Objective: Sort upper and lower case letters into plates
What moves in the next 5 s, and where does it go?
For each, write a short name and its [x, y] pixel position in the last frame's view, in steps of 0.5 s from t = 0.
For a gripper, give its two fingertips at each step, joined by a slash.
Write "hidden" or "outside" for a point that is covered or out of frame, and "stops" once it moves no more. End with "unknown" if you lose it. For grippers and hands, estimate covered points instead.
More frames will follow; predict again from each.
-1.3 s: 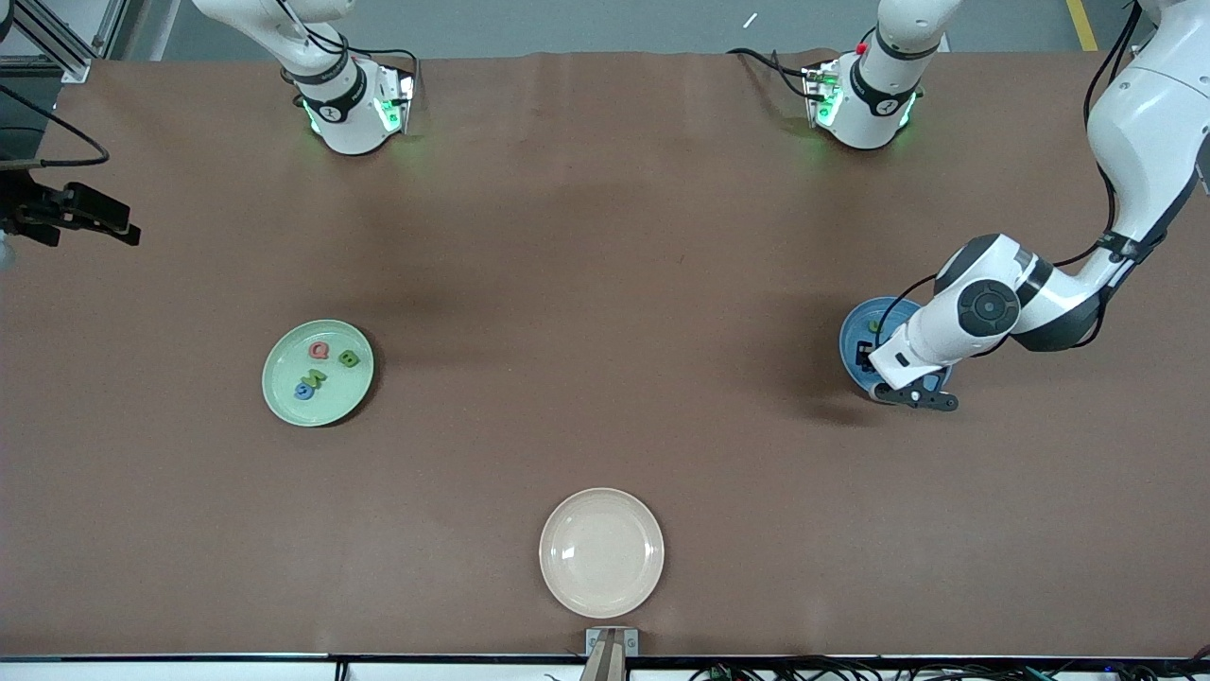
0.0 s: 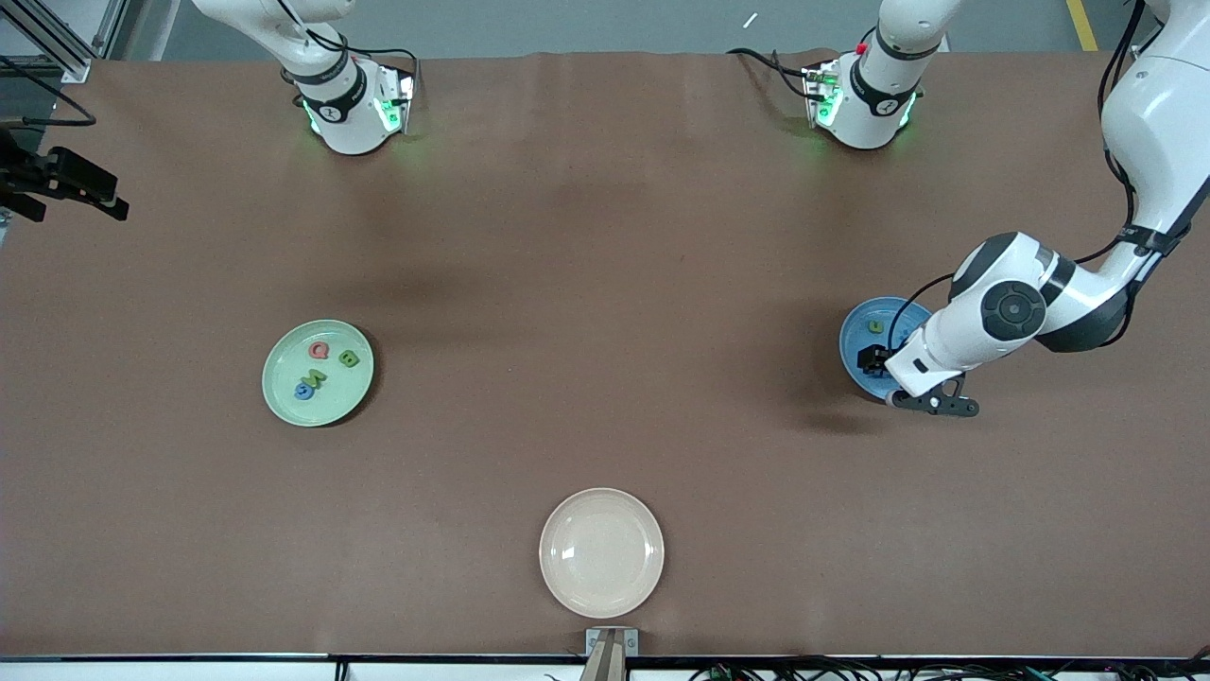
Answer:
robot's left gripper: [867, 369]/[917, 376] [852, 355]/[902, 364] [824, 348]/[875, 353] [857, 351]/[912, 354] [967, 294]/[1032, 297] [1012, 243]/[1087, 247] [1040, 229]/[1118, 232] [1048, 228]/[1127, 231] [1055, 232]/[1134, 234] [1059, 248]/[1140, 250] [1059, 251]/[1141, 254]

